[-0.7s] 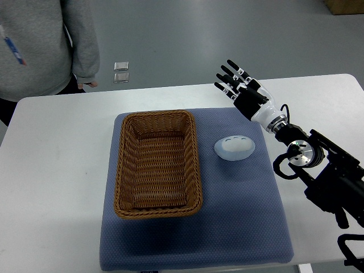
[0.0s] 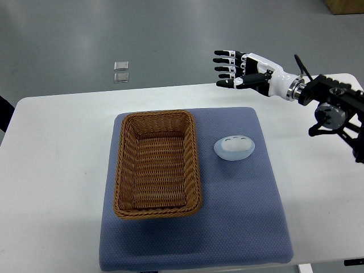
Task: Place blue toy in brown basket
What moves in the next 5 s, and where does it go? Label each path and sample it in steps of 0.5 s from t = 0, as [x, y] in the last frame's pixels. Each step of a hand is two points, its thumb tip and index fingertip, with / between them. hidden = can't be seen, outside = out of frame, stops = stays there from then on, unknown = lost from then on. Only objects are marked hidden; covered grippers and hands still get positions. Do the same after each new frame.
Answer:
pale blue plush toy: [234, 148] [234, 148] [234, 148] [234, 148] [234, 148] [236, 143] [195, 138] [145, 134] [153, 138] [162, 142] [164, 143]
five-fingered robot hand: [217, 84]/[215, 53] [229, 112]/[217, 83] [240, 140]/[219, 113] [242, 156]/[218, 130] [238, 161]/[217, 137] [237, 149]/[225, 130] [197, 143]/[186, 125] [149, 139]/[134, 121] [159, 145]/[140, 125] [169, 151]/[146, 128] [171, 118]/[155, 89]

